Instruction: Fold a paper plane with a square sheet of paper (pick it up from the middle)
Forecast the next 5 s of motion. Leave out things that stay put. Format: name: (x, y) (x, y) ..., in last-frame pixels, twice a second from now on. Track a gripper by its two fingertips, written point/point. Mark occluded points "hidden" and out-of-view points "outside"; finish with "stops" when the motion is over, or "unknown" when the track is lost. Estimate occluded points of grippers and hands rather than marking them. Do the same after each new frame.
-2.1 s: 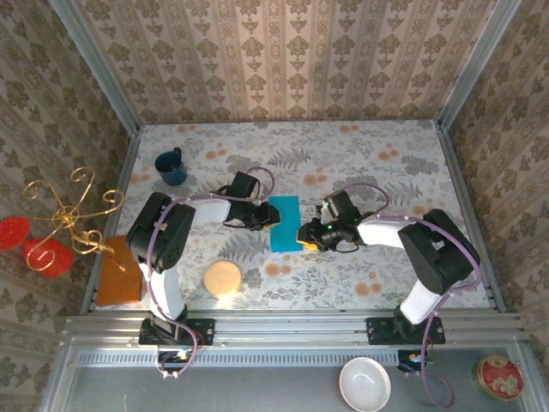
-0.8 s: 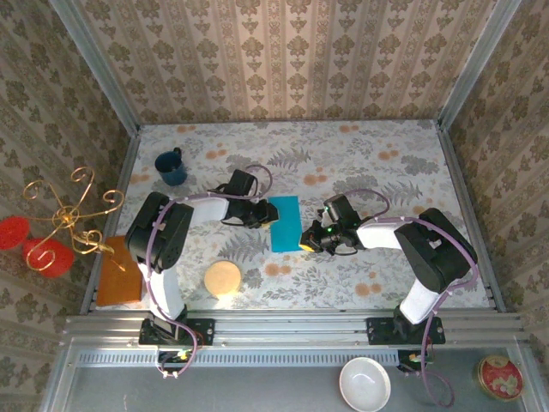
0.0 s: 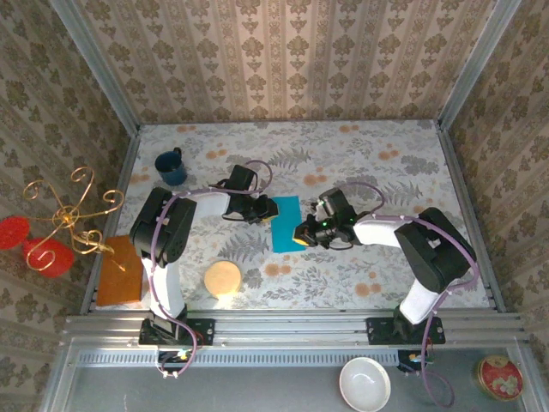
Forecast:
robot's left gripper: (273, 216)/(278, 214) (274, 217)/(277, 215) (274, 217)/(277, 215) (274, 217)/(277, 215) (274, 217)/(277, 215) (274, 217)/(277, 215) (274, 217)/(277, 215) (274, 217)/(277, 215) (266, 206)/(272, 203) (255, 207)/(261, 205) (273, 219)/(273, 219)
robot's right gripper: (294, 237)/(294, 237) (279, 226)/(280, 227) (281, 227)/(282, 228) (281, 227)/(281, 228) (281, 228)/(281, 229) (280, 228)/(281, 228) (280, 228)/(281, 228) (280, 228)/(280, 228) (276, 223)/(281, 227) (277, 224)/(281, 227) (281, 228)/(281, 228)

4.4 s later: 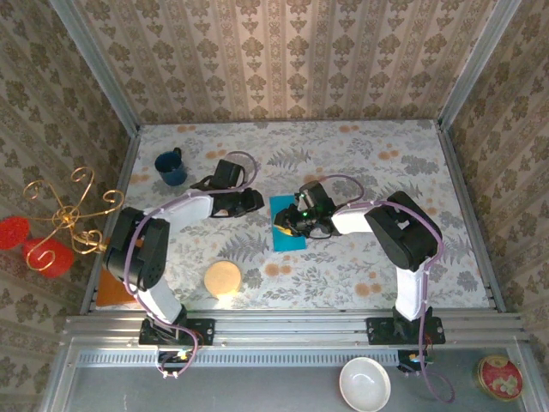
robot's left gripper: (255, 207)/(262, 204) (270, 217)/(271, 216) (276, 226)/(277, 226) (274, 227)/(274, 227) (273, 227)/(274, 227) (273, 227)/(273, 227) (277, 224)/(277, 224) (284, 239)/(284, 238) (283, 242)/(284, 242) stops
robot's right gripper: (276, 223)/(281, 227) (281, 228)/(281, 228) (281, 228)/(281, 228) (280, 227)/(281, 227) (283, 222)/(283, 223) (289, 229)/(290, 229) stops

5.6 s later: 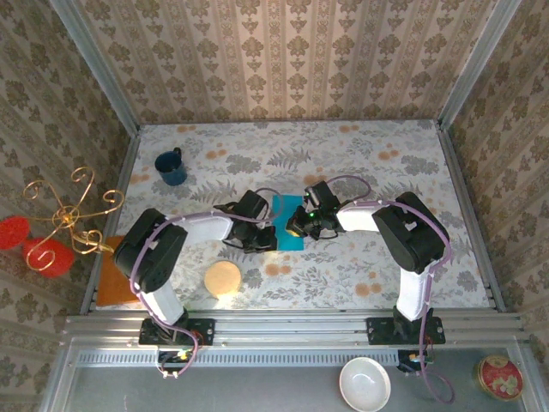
robot's left gripper: (274, 250)/(275, 250) (276, 242)/(276, 242) (276, 243)/(276, 243) (275, 243)/(276, 243) (275, 243)/(276, 243) (275, 244)/(275, 244) (275, 244)/(275, 244) (275, 243)/(275, 243) (280, 239)/(280, 239) (276, 246)/(276, 246) (269, 240)/(270, 239)
robot's right gripper: (289, 229)/(290, 229) (289, 229)/(290, 229) (289, 229)/(290, 229) (288, 226)/(289, 226) (282, 237)/(283, 237) (297, 223)/(297, 223) (307, 210)/(307, 211) (289, 227)/(290, 228) (289, 227)/(290, 227) (288, 227)/(289, 227) (288, 223)/(290, 224)

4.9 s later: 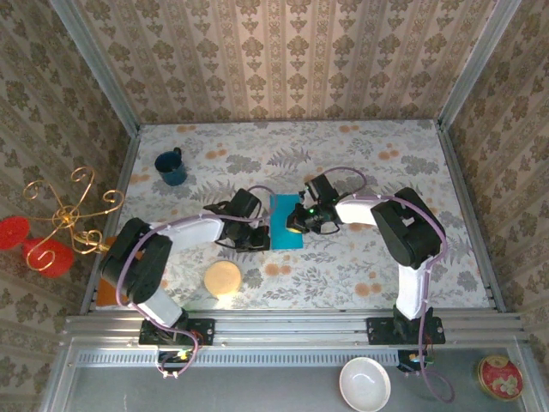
teal sheet of paper: (286, 221) (286, 221) (286, 221) (287, 221) (287, 218) (287, 211) (283, 190) (282, 183) (284, 179) (261, 185) (261, 193)
robot's left gripper: (268, 248)/(268, 248) (275, 223)/(281, 222) (272, 223)/(277, 220) (272, 223)/(277, 221) (272, 223)/(277, 221) (257, 214)/(270, 206) (269, 206)/(283, 197) (277, 202)/(283, 196) (277, 196)/(280, 194) (262, 202)/(263, 202) (246, 194)/(246, 194)
robot's right gripper: (288, 226)/(289, 226) (297, 216)/(306, 222) (294, 218)/(302, 225) (290, 222)/(296, 227) (286, 223)/(288, 225) (289, 204)/(290, 204) (285, 187)/(286, 188) (285, 183)/(286, 184) (286, 181)/(288, 183) (315, 181)/(322, 188) (327, 187)/(335, 193)

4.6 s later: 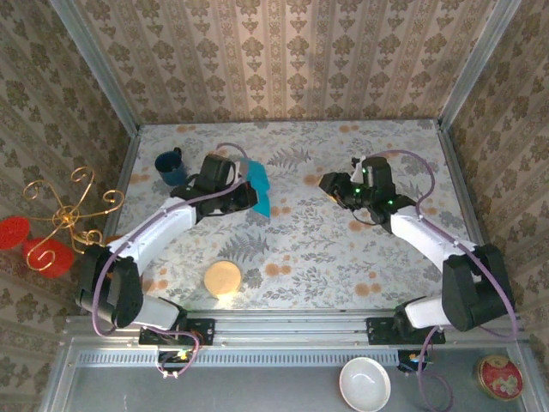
teal sheet of paper: (256, 187) (263, 194) (270, 202) (275, 206) (275, 207) (283, 217) stops
robot's left gripper: (256, 199)/(256, 199) (246, 196)/(247, 196) (270, 216)/(279, 220) (247, 210)/(265, 207) (236, 221)/(257, 215) (237, 221)/(262, 214) (251, 227)/(271, 221) (268, 243)/(281, 237) (268, 246)/(279, 240) (268, 245)/(277, 241) (272, 230)/(279, 226)
robot's right gripper: (319, 182)/(327, 189) (329, 186)/(337, 192) (342, 189)/(351, 197) (314, 199)/(323, 204) (268, 216)/(275, 218) (278, 230)/(285, 231) (291, 223)/(297, 225) (292, 228)/(297, 231) stops

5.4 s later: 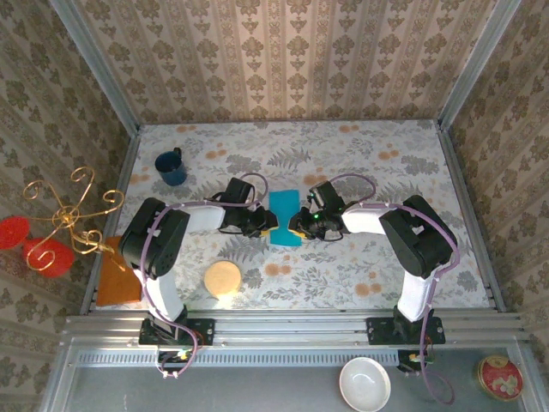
robot's left gripper: (273, 229)/(278, 226) (274, 227)/(274, 227) (275, 223)/(275, 223) (275, 221)/(275, 221) (275, 221)/(275, 221) (275, 221)/(275, 221) (274, 222)/(275, 221) (258, 212)/(264, 207) (277, 213)/(281, 212) (279, 217)/(280, 216) (279, 217)/(281, 216)
robot's right gripper: (291, 227)/(297, 230) (291, 224)/(298, 228) (286, 221)/(305, 216) (277, 244)/(289, 227) (280, 240)/(288, 227) (280, 233)/(285, 224) (281, 231)/(282, 228) (282, 240)/(282, 239) (278, 243)/(278, 242) (282, 238)/(282, 237) (289, 233)/(290, 232)

